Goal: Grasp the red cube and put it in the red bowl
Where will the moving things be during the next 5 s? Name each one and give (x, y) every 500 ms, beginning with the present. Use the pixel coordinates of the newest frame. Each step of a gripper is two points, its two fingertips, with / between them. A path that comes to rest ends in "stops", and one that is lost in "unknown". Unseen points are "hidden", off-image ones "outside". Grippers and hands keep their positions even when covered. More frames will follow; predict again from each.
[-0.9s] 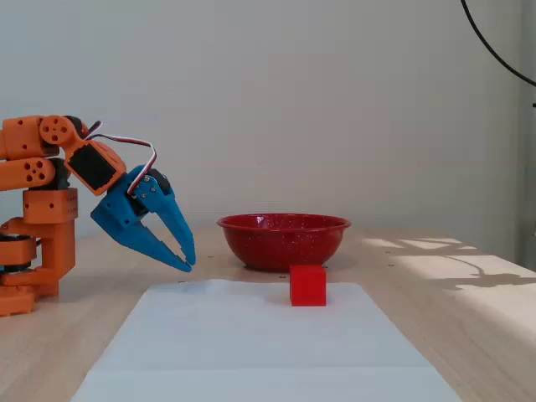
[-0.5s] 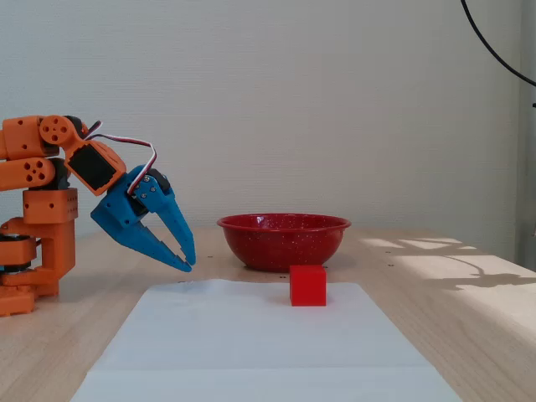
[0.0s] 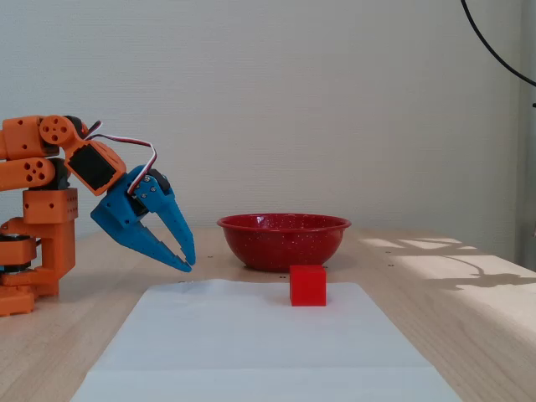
red cube: (307, 286) (307, 286) (307, 286) (307, 286) (307, 286) (307, 286) (307, 286) (307, 286) (307, 286) (307, 286) (295, 286)
blue robot gripper: (189, 270)/(193, 263) (168, 267)/(174, 262) (193, 252)/(213, 247) (217, 236)/(251, 232) (244, 224)/(308, 214) (249, 246)/(350, 216) (256, 273)/(368, 244) (263, 285)/(376, 259) (263, 298)/(375, 276) (265, 301)/(352, 296) (270, 297)/(318, 300)

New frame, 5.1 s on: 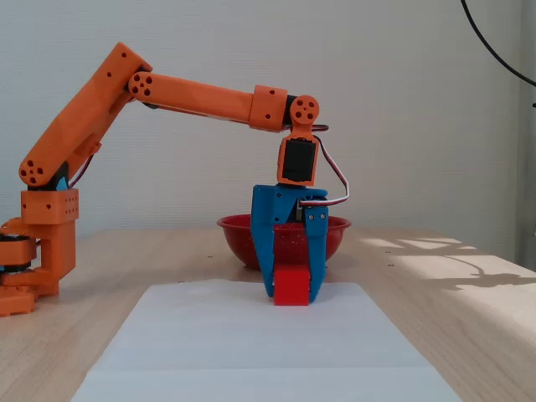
red cube: (291, 286) (297, 221) (293, 160) (281, 141) hidden hidden hidden hidden hidden hidden hidden
blue robot gripper: (271, 296)/(312, 301) (278, 234)/(319, 233) (277, 175)/(315, 166) (268, 160)/(297, 148) (259, 179)/(285, 169) (250, 180)/(270, 172) (239, 153)/(249, 147) (229, 166)/(232, 159) (239, 224)/(240, 216) (226, 231)/(228, 224) (209, 249)/(212, 242)

